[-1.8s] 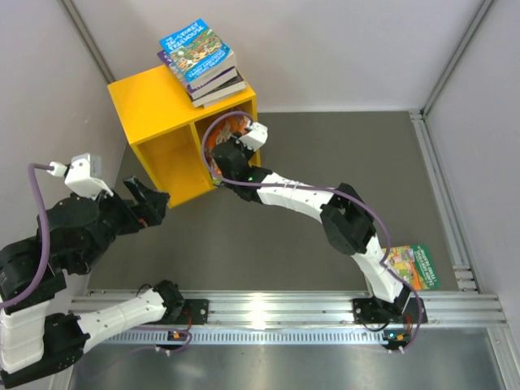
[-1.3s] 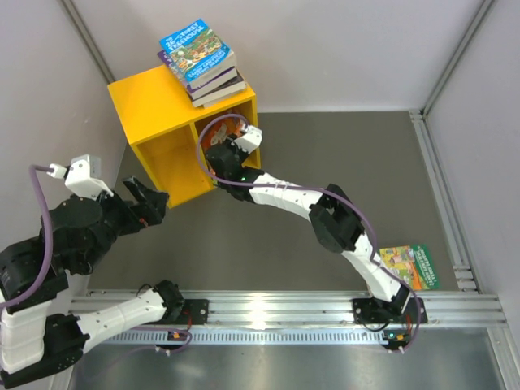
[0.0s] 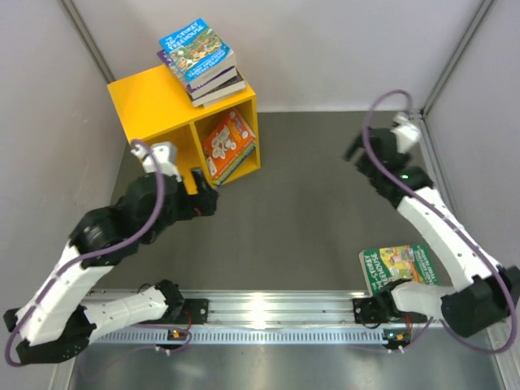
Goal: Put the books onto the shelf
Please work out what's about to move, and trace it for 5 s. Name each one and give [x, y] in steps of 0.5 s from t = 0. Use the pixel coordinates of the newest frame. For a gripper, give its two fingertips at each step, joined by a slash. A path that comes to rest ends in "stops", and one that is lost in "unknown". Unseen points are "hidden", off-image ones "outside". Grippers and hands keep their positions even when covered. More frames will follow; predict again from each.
green book: [399, 270] [399, 270] [397, 270] [340, 259] [325, 258] [311, 257] [310, 257] [317, 258] [321, 256] [319, 251] [314, 243]
robot's left gripper: [184, 197]/[217, 193] [252, 202]/[281, 204] [246, 207]/[274, 211] [234, 214]/[263, 217] [241, 216]/[270, 221] [262, 246]/[287, 252] [273, 261]/[297, 269] [293, 262]/[294, 263] [292, 259]/[294, 259] [296, 260]/[297, 259] [296, 256]/[298, 256]
robot's right gripper: [350, 152]/[376, 168] [424, 234]/[440, 260] [423, 248]/[436, 274] [361, 218]/[375, 240] [315, 174]/[335, 193] [334, 228]/[357, 245] [345, 234]/[369, 252] [347, 234]/[370, 252] [336, 231]/[357, 248] [326, 243]/[343, 261] [326, 247]/[328, 250]

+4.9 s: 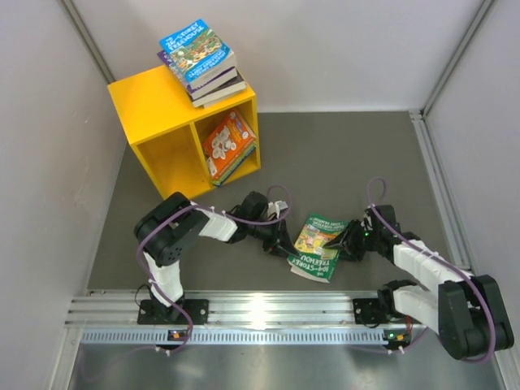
green book: [318, 247] [291, 212] [265, 177] [242, 148] [237, 142] [232, 136] [231, 135] [228, 133] [228, 135] [229, 138] [229, 141]
robot's left gripper: [298, 256]/[299, 255] [281, 231]/[294, 231] [222, 170]/[253, 171] [154, 184]/[190, 181] [141, 199]/[177, 195] [137, 208]/[173, 204] [141, 213]/[177, 211] [151, 212]/[187, 211] [152, 212]/[188, 211] [154, 212]/[189, 211] [160, 210]/[195, 209]
robot's right gripper: [326, 248]/[330, 252] [326, 222]/[329, 224] [279, 169]/[283, 170] [246, 145]/[250, 147] [237, 137]/[240, 139] [233, 133]/[237, 134] [239, 134]/[243, 136] [222, 125]/[227, 127] [213, 132]/[218, 132] [234, 134]/[239, 135] [227, 137]/[232, 139]

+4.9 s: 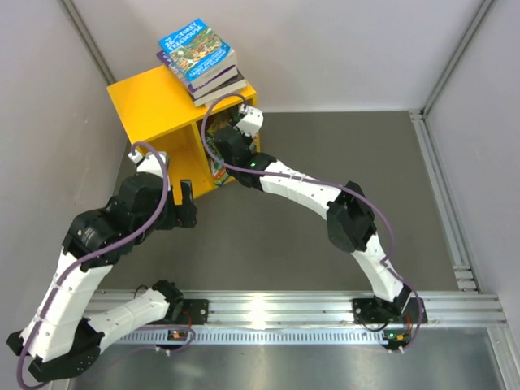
robot's left gripper: [159, 210]/[194, 209] [161, 212]/[195, 211] [164, 212]/[198, 210] [171, 213]/[204, 210] [192, 193]/[224, 191] [192, 189]/[223, 191] [171, 200]/[198, 193] [172, 198]/[198, 193] [166, 201]/[191, 195] [161, 201]/[185, 193] [159, 204]/[184, 197]
robot's right gripper: [227, 136]/[232, 137] [223, 145]/[234, 149] [221, 162]/[248, 167] [266, 174]/[296, 176] [313, 198]/[341, 197] [336, 212]/[366, 213] [354, 209]/[383, 211] [353, 206]/[387, 203] [357, 193]/[389, 194] [367, 193]/[398, 196] [368, 193]/[398, 197]

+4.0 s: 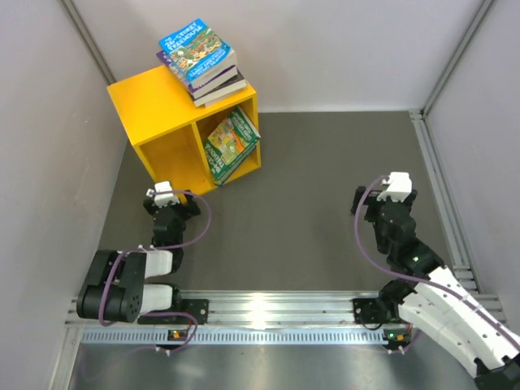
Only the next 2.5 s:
robot's right gripper: [357, 193]/[389, 194] [367, 193]/[398, 196] [368, 193]/[398, 197] [372, 196]/[399, 201] [360, 183]/[388, 181] [360, 183]/[388, 181]

